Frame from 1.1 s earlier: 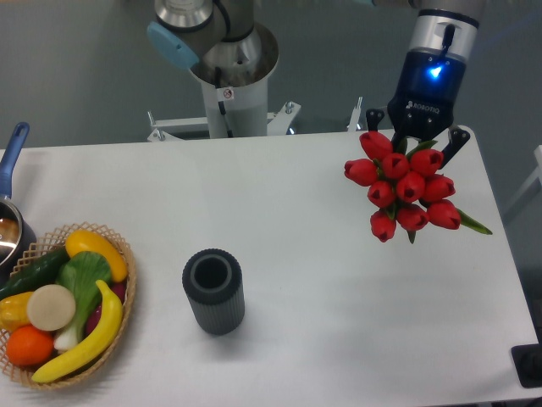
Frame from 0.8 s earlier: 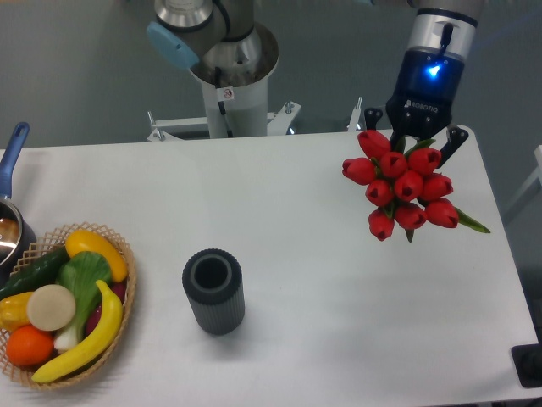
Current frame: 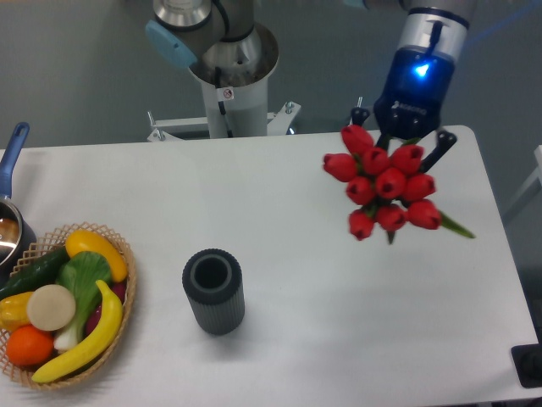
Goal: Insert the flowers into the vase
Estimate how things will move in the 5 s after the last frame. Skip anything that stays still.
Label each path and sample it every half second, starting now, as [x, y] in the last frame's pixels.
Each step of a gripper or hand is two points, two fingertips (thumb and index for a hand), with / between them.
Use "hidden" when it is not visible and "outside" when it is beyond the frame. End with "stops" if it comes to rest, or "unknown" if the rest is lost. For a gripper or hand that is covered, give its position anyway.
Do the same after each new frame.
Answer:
red tulip bouquet: [388, 185] [291, 186] [201, 170] [184, 170] [185, 183] [190, 202] [197, 224] [208, 242] [214, 249] [218, 256] [219, 261]
gripper: [395, 195]/[369, 187] [302, 215]/[279, 202] [218, 204]/[198, 185] [193, 207]/[176, 186] [189, 222]/[173, 201] [193, 235]/[177, 214] [196, 253]/[181, 231] [206, 266]/[190, 243] [212, 267]/[197, 246] [218, 275]/[203, 254] [220, 280]/[206, 260]

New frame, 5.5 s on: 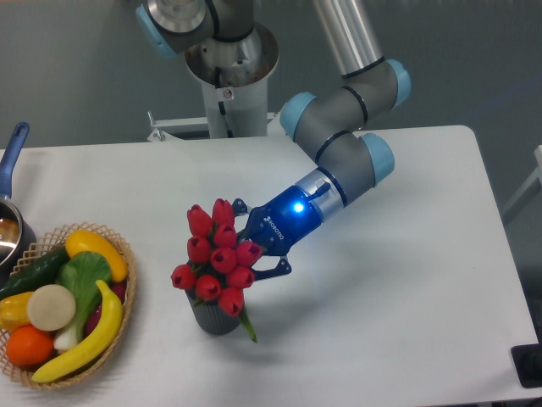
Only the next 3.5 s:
red tulip bouquet: [221, 267] [222, 268] [217, 263] [213, 265] [213, 265] [213, 265] [211, 264] [208, 261]
human hand: outside outside outside outside outside outside [199, 343]/[250, 298] [202, 327]/[246, 296]
gripper: [221, 284]/[206, 263] [222, 287]/[203, 260] [233, 292]/[202, 251] [241, 292]/[207, 249] [269, 273]/[232, 237] [347, 236]/[300, 211] [425, 175]/[374, 163] [450, 99]/[405, 80]

